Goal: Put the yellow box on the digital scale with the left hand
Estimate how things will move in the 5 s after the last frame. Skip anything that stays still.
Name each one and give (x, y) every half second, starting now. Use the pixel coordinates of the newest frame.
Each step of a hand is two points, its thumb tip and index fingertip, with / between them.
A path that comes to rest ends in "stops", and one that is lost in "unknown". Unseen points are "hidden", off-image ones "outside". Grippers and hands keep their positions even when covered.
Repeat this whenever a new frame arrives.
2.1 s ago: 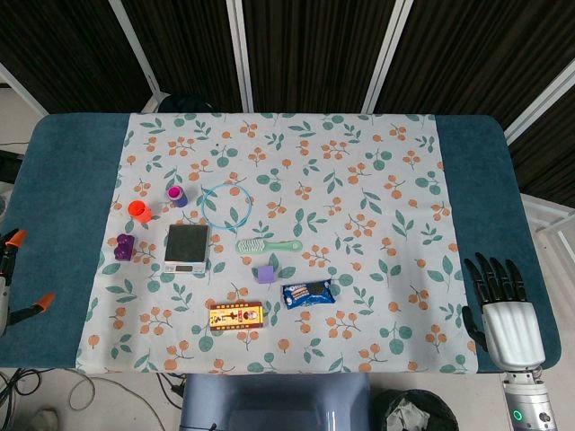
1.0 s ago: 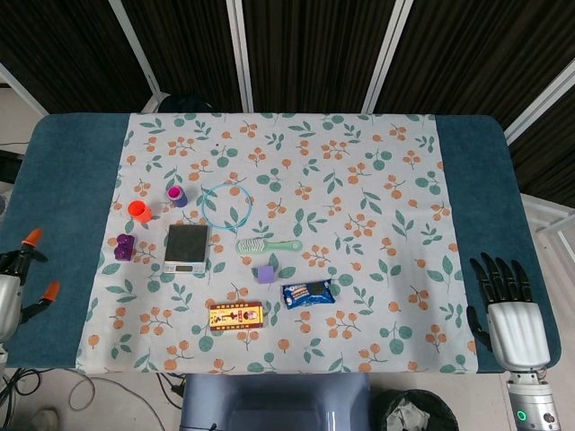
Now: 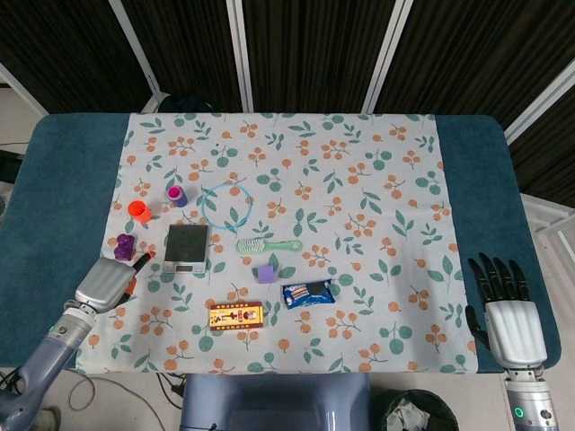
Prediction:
left robot hand: (135, 279)/(153, 254) (146, 290)/(166, 265) (148, 293)/(168, 268) (146, 293)/(165, 267) (146, 292)/(164, 266) (146, 291)/(164, 265) (146, 288)/(165, 261) (152, 285)/(172, 252) (174, 316)/(198, 261) (199, 328)/(222, 273) (217, 336)/(240, 285)

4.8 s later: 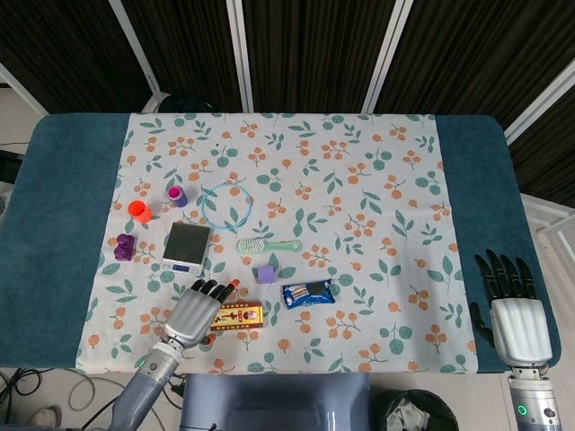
yellow box: (236, 316) (236, 316) (235, 313) (233, 291) (209, 254) (193, 236) (187, 238) (181, 240) stops
left robot hand: (214, 337)/(237, 282) (221, 335)/(245, 289) (224, 331)/(244, 290) (219, 308)/(238, 272) (193, 269)/(215, 235) (178, 251)/(199, 216) (172, 252)/(191, 218) (164, 255)/(182, 221) (164, 254)/(183, 220) (164, 248)/(186, 211) (167, 249)/(181, 198)
right robot hand: (473, 304)/(476, 255) (473, 304)/(476, 255) (473, 304)/(476, 255) (473, 304)/(476, 256) (466, 305)/(468, 258) (464, 305)/(464, 259) (464, 305)/(464, 260) (464, 306)/(465, 260) (465, 306)/(466, 260) (466, 306)/(467, 260) (470, 306)/(473, 260)

